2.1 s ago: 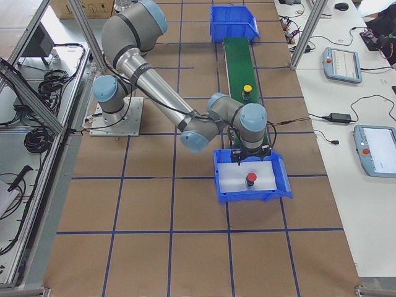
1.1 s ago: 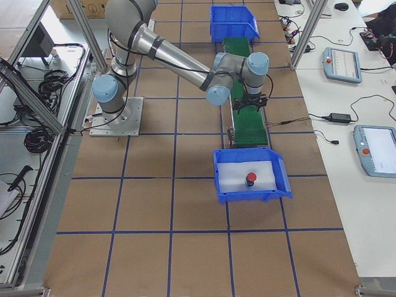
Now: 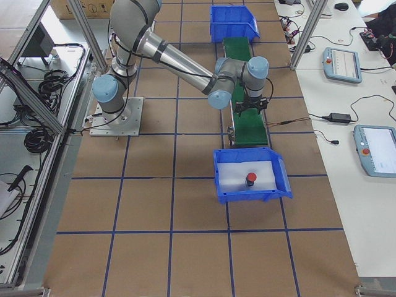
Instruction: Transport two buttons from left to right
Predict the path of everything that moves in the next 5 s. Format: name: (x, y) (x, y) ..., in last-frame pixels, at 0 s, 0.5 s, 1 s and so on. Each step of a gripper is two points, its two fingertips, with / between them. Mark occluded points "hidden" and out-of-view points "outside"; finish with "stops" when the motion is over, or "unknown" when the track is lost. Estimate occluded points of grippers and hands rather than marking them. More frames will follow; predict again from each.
yellow push button: hidden (248, 105) (248, 107) (249, 109) (249, 111) (249, 113) (251, 112) (254, 112) (259, 137) hidden hidden
robot's right gripper: (241, 115)/(258, 113) (240, 114)/(258, 112) (240, 110)/(257, 108) (240, 110)/(257, 108) (241, 112)/(258, 110) (241, 114)/(258, 112) (243, 116)/(256, 114) (250, 115)/(259, 113) (254, 140)/(264, 139) (255, 161)/(264, 159) (245, 171)/(254, 170)

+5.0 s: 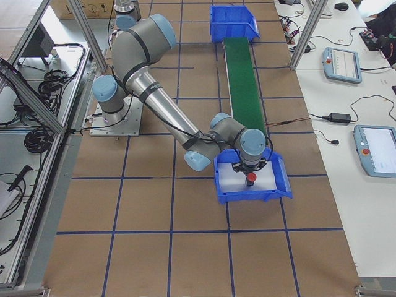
robot's right gripper: (245, 171)/(254, 170) (242, 171)/(251, 169) (239, 169)/(256, 166) (227, 151)/(248, 148) (202, 131)/(226, 129) (195, 113)/(218, 115) (194, 78)/(216, 82) (196, 45)/(215, 50) (202, 29)/(214, 38) (212, 24)/(218, 35) (215, 25)/(218, 36)

